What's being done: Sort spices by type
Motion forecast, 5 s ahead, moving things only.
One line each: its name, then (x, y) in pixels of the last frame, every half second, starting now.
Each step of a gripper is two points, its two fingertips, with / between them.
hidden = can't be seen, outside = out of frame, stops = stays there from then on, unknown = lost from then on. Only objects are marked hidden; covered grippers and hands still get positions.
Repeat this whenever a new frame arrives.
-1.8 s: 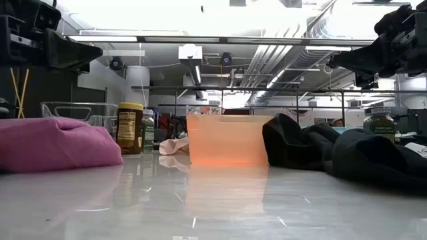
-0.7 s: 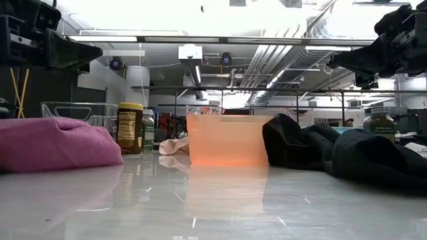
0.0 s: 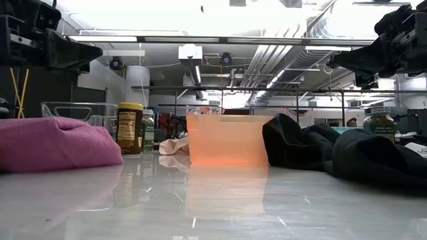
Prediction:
robot's right gripper: (332, 62)/(332, 62) (332, 62)/(332, 62) (332, 62)/(332, 62) (332, 62)/(332, 62) (331, 61)/(331, 61) (356, 12)/(356, 12) (349, 49)/(349, 49) (351, 83)/(371, 87) (361, 107)/(392, 105) (365, 119)/(392, 114) (369, 120)/(388, 117)

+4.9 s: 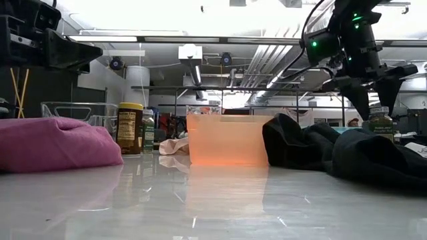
glass spice jar with olive-green label: (378, 131) (374, 105) (231, 51) (228, 112) (228, 128) stops
robot's left gripper: (102, 52)/(102, 52) (102, 52)/(102, 52) (102, 52)/(102, 52) (102, 52)/(102, 52) (102, 52)/(102, 52) (102, 52)/(102, 52) (102, 52)/(102, 52) (102, 33)/(102, 33) (110, 6)/(110, 6) (149, 90)/(149, 90) (141, 104)/(141, 104)
robot's right gripper: (368, 121)/(388, 117) (358, 90)/(373, 90) (235, 34)/(246, 49) (230, 95)/(231, 97) (230, 112)/(224, 111) (229, 101)/(224, 100) (218, 57)/(221, 62) (253, 24)/(255, 27) (287, 16)/(287, 16) (298, 34)/(298, 34) (300, 40)/(300, 40)

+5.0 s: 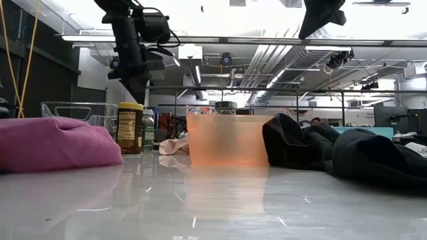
glass spice jar with dark green label: (143, 131) (148, 131) (161, 130) (163, 128) (160, 127) (160, 127) (163, 121) (179, 88) (195, 56) (208, 81) (220, 121)
robot's left gripper: (141, 104)/(141, 104) (144, 113)/(144, 113) (158, 108)/(158, 108) (166, 92)/(166, 92) (177, 70)/(167, 69) (177, 90)/(150, 91) (174, 120)/(148, 121) (163, 124)/(149, 124) (187, 51)/(184, 43) (214, 95)/(215, 91) (217, 112)/(217, 111)

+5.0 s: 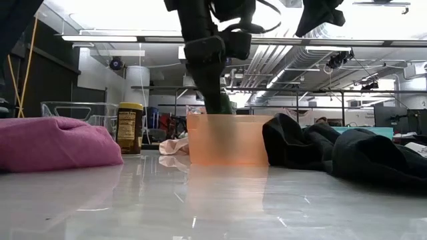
glass spice jar with dark green label: (220, 121) (225, 128) stops
robot's left gripper: (217, 112)/(217, 111) (220, 109)/(220, 107) (206, 63)/(208, 57) (214, 95)/(214, 95) (204, 113)/(204, 113) (209, 118)/(209, 118) (190, 115)/(190, 115) (137, 29)/(137, 29) (97, 19)/(93, 12) (129, 89)/(118, 87) (144, 96)/(131, 94)

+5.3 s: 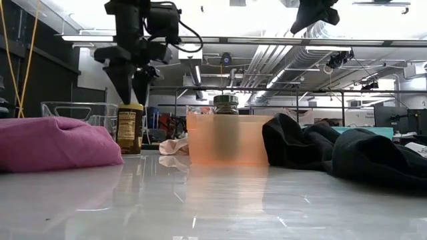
brown spice container with yellow lid: (129, 129) (139, 109) (149, 89) (144, 91) (129, 108) (113, 125) (116, 127) stops
robot's left gripper: (142, 106)/(128, 104) (137, 121)/(122, 120) (141, 107)/(135, 106) (122, 79)/(128, 80) (113, 112)/(123, 113) (107, 119)/(122, 121) (115, 108)/(133, 108) (143, 61)/(156, 51) outside outside outside

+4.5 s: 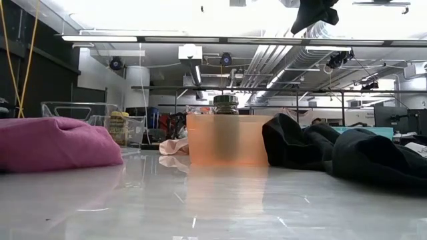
brown spice container with yellow lid: (118, 129) (118, 129) (118, 129) (118, 129) (118, 129) (118, 129) (118, 129) (118, 129) (120, 129) (123, 129) (127, 129)
brown spice bottle with yellow cap: hidden hidden hidden hidden hidden (149, 48) (118, 70) (93, 105) (97, 119) (101, 127) (103, 130)
robot's left gripper: outside outside outside outside outside (97, 6)/outside (114, 68)/(121, 68) (91, 99)/(103, 100) (92, 111)/(105, 113) (94, 121)/(108, 124) (95, 120)/(114, 124)

